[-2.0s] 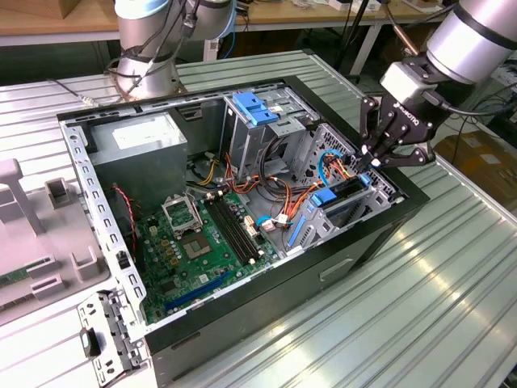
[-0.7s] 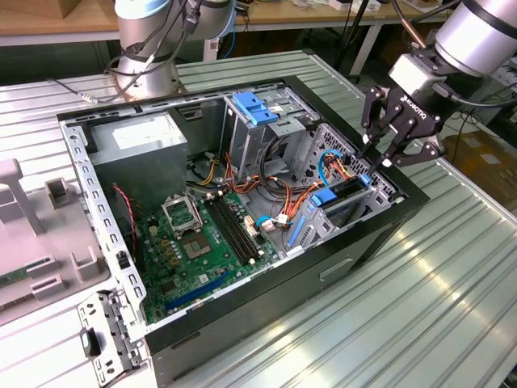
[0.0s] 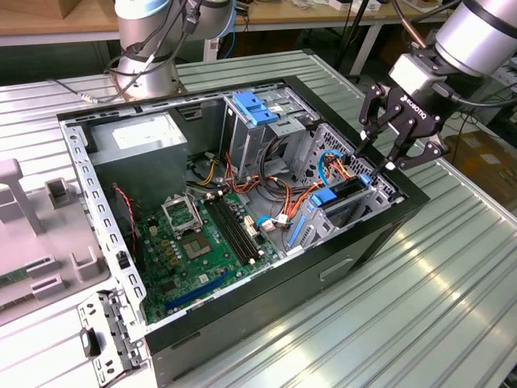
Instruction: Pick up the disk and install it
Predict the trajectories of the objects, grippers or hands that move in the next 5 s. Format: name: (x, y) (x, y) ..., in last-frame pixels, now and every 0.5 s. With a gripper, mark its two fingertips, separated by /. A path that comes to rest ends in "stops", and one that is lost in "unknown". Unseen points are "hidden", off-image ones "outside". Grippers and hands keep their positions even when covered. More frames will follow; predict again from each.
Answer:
gripper: (362, 151)/(377, 170) (364, 147)/(380, 165) (366, 142)/(382, 161) (363, 142)/(379, 161) (355, 143)/(371, 163) (349, 148)/(365, 168) (345, 153)/(361, 172) (345, 154)/(360, 173) (349, 161)/(354, 167) (350, 163)/(353, 166) (352, 165)/(355, 169)

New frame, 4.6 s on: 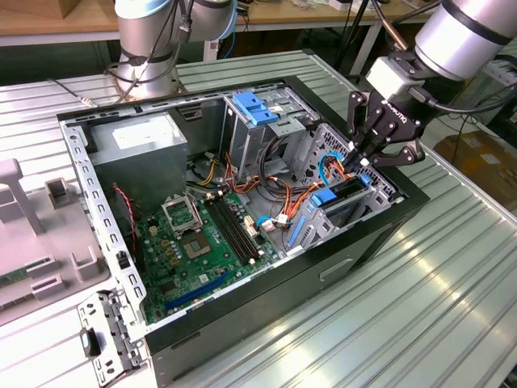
gripper: (350, 163)/(353, 166) (352, 167)/(355, 170) (353, 170)/(356, 173) (352, 172)/(355, 176) (349, 174)/(351, 178) (348, 174)/(351, 178) (348, 173)/(351, 176) (346, 175)/(349, 178) (347, 175)/(350, 178) (346, 177)/(348, 181) (345, 179)/(347, 182)

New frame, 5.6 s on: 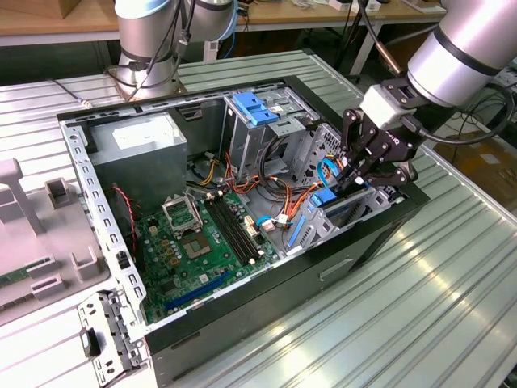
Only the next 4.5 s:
gripper: (344, 178)/(348, 184) (343, 175)/(351, 186) (345, 170)/(353, 181) (347, 171)/(350, 176) (347, 176)/(347, 176) (345, 179)/(345, 179) (347, 177)/(348, 177) (354, 171)/(354, 171) (361, 165)/(361, 165) (365, 161)/(365, 161)

